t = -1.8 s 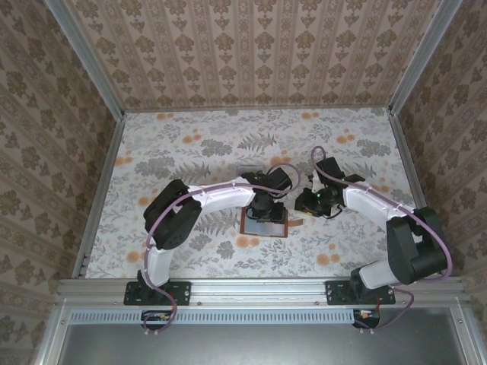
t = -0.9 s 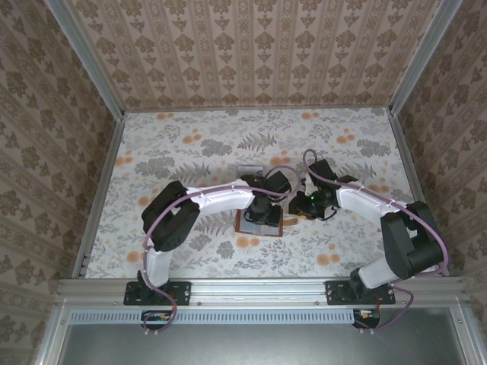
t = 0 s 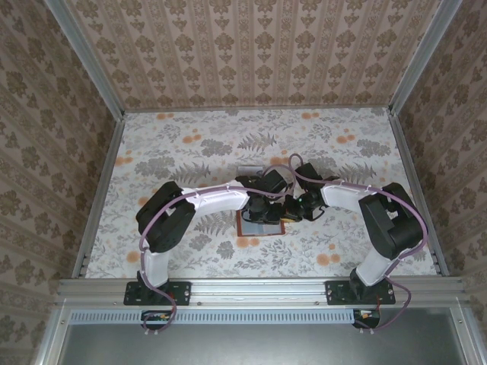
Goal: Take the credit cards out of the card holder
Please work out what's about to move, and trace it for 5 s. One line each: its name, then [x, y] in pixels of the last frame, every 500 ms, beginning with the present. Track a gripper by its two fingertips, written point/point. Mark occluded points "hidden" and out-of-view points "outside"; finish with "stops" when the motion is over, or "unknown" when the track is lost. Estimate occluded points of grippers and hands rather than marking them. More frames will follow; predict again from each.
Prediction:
robot's left gripper: [272, 222]/[275, 222] [272, 223]/[277, 223] [261, 223]/[270, 224] [248, 221]/[258, 223] [243, 220]/[252, 222] [250, 213]/[259, 213] [261, 215]/[266, 215] [263, 219]/[267, 219] [259, 220]/[263, 220] [263, 218]/[267, 217] [262, 218]/[265, 217]

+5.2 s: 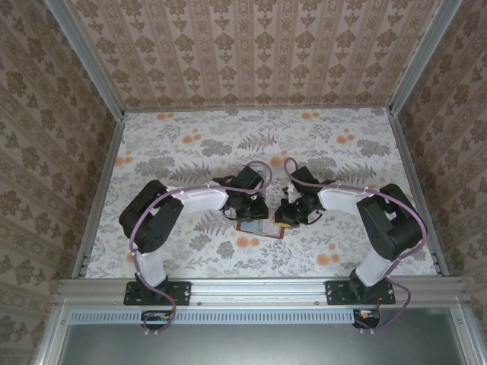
pale pink credit card: [272, 222] [272, 222] [274, 221] [275, 221] [273, 220] [270, 219] [268, 219] [268, 219] [267, 219] [266, 218] [261, 215]

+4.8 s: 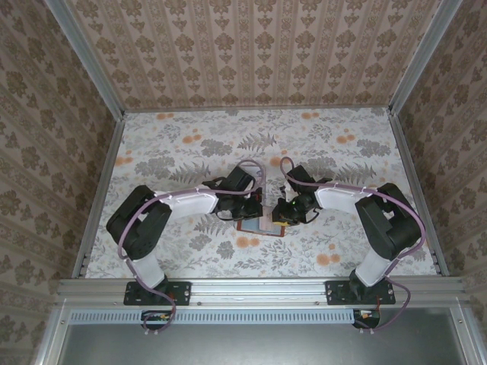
pale pink credit card: [265, 217] [254, 211] [247, 202] [243, 187] [244, 173] [247, 170] [249, 172] [250, 171] [250, 171] hidden hidden
robot's left gripper: [260, 215]/[261, 215] [252, 212]/[252, 212] [245, 197]/[245, 197] [248, 183]/[248, 183] [250, 169]/[250, 169] [252, 173]/[251, 173] [251, 177]/[251, 178] [254, 169]/[253, 174] [252, 163]/[256, 167] [262, 186]/[266, 187] [277, 204]/[282, 204]
robot's right gripper: [273, 222]/[277, 223] [274, 221]/[278, 223] [279, 210]/[282, 211] [288, 209]/[292, 210] [292, 210]/[296, 211] [293, 210]/[296, 211] [293, 210]/[297, 212] [293, 210]/[297, 212] [290, 212]/[294, 213] [285, 215]/[287, 216] [289, 218]/[291, 219]

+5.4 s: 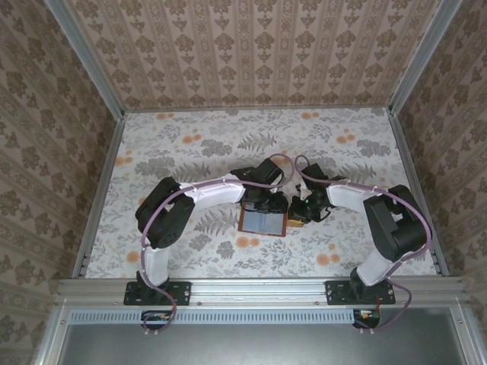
brown card holder: [263, 220] [263, 220] [263, 220] [263, 220] [262, 220] [258, 220] [253, 221] [250, 222] [253, 224] stops
pale pink credit card: hidden hidden hidden [273, 221] [273, 221] [269, 221] [263, 221] [261, 222] [264, 223] stops
robot's left gripper: [280, 212]/[285, 212] [281, 218]/[286, 218] [274, 220]/[280, 220] [260, 218]/[267, 220] [258, 216]/[265, 218] [246, 222]/[252, 224] [238, 227]/[243, 228] [233, 224]/[241, 225] [241, 212]/[248, 213] [262, 212]/[267, 212] [261, 218]/[266, 217]
robot's right gripper: [289, 220]/[292, 220] [289, 220]/[292, 221] [289, 220]/[292, 221] [289, 220]/[292, 221] [289, 220]/[292, 220] [284, 218]/[286, 219] [275, 220]/[278, 221] [264, 226]/[268, 227] [269, 229]/[272, 230] [271, 224]/[275, 225] [274, 224]/[277, 225]

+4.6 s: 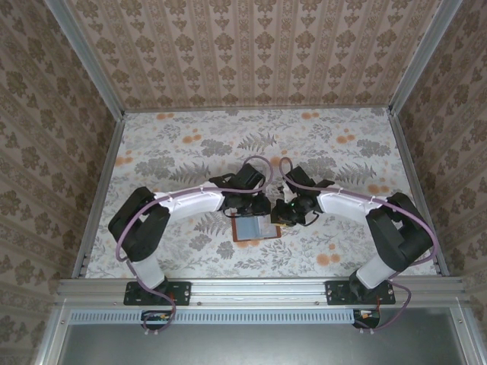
robot's left gripper: [263, 212]/[268, 212] [260, 219]/[266, 218] [259, 219]/[266, 218] [258, 219]/[265, 219] [255, 221]/[262, 221] [260, 220]/[266, 219] [263, 220]/[269, 220] [260, 222]/[266, 222] [261, 223]/[267, 222] [262, 223]/[268, 222] [255, 224]/[261, 223]

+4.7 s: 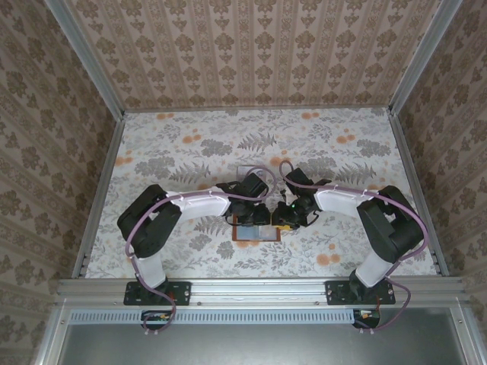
pale pink credit card: [267, 226] [265, 226] [263, 226] [262, 226] [258, 226] [244, 220] [239, 210] [234, 201] [235, 185] [243, 176] [244, 167]
robot's left gripper: [260, 223]/[266, 222] [254, 223]/[260, 223] [252, 223]/[259, 222] [255, 224]/[260, 223] [255, 220]/[256, 220] [243, 220]/[243, 220] [242, 208]/[242, 208] [237, 205]/[237, 206] [243, 183]/[243, 183] [249, 177]/[248, 178] [252, 165]/[251, 166]
robot's right gripper: [274, 225]/[280, 227] [276, 224]/[282, 226] [270, 221]/[274, 222] [267, 225]/[272, 226] [268, 224]/[272, 226] [269, 224]/[274, 225] [272, 215]/[277, 216] [280, 211]/[284, 212] [286, 209]/[290, 210] [288, 210]/[293, 212] [289, 211]/[294, 212]

